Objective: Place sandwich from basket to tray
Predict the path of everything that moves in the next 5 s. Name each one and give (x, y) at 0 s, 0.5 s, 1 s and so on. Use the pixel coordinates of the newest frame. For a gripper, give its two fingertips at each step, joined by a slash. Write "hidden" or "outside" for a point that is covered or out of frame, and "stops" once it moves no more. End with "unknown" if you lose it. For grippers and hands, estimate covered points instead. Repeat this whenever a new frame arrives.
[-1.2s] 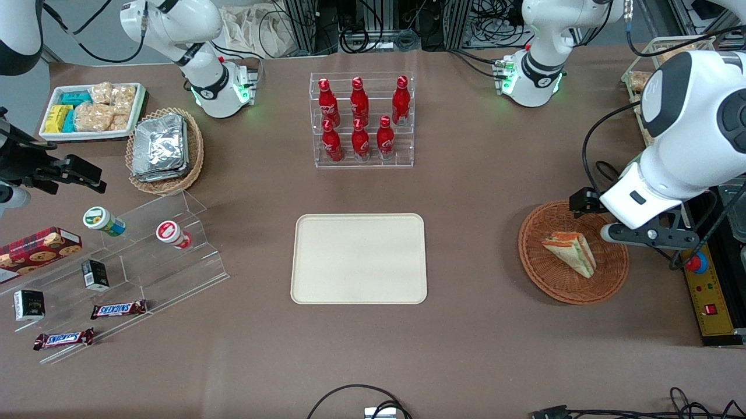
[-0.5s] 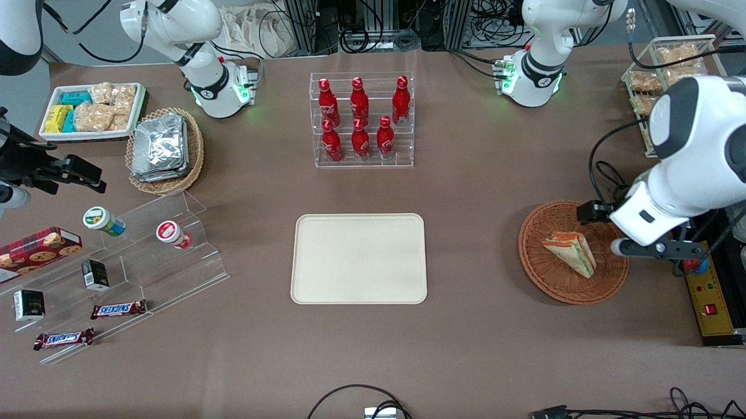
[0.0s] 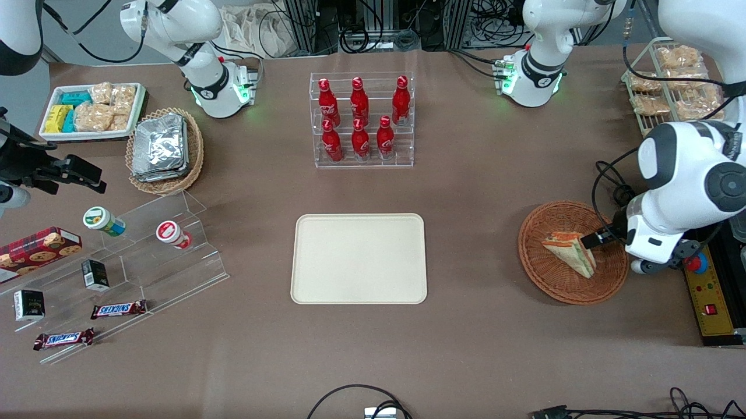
triangular sandwich: (571, 251) (571, 251) (571, 251) (571, 251) (571, 251) (571, 251) (571, 251) (586, 254) (548, 240) hidden hidden
gripper: (586, 243)/(618, 228) (585, 247)/(610, 228) (581, 253)/(599, 228) (584, 260)/(599, 233) (575, 262)/(589, 236) (570, 262)/(584, 236) (573, 256)/(579, 246) (592, 256)/(598, 252) (549, 239)/(556, 237) (454, 231)/(461, 230) (414, 249)/(420, 248)

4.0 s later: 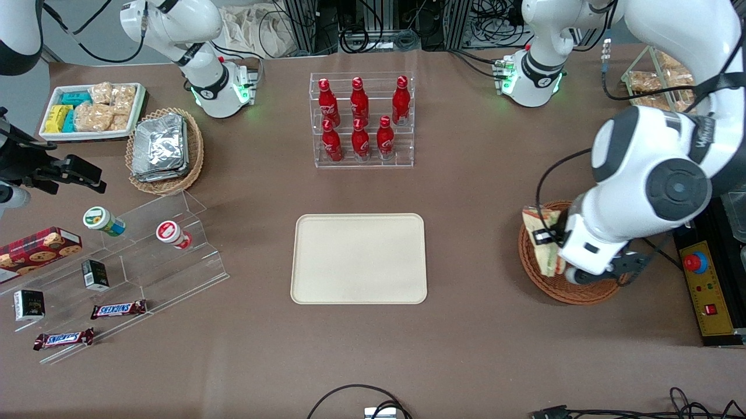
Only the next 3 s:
triangular sandwich: (544, 239) hidden hidden hidden hidden hidden (403, 255)
gripper: (544, 238)/(552, 236) (447, 233)/(455, 232) (414, 249)/(420, 248) (406, 250)/(412, 250) (397, 253)/(418, 252) (399, 244)/(433, 242) (460, 209)/(498, 207)

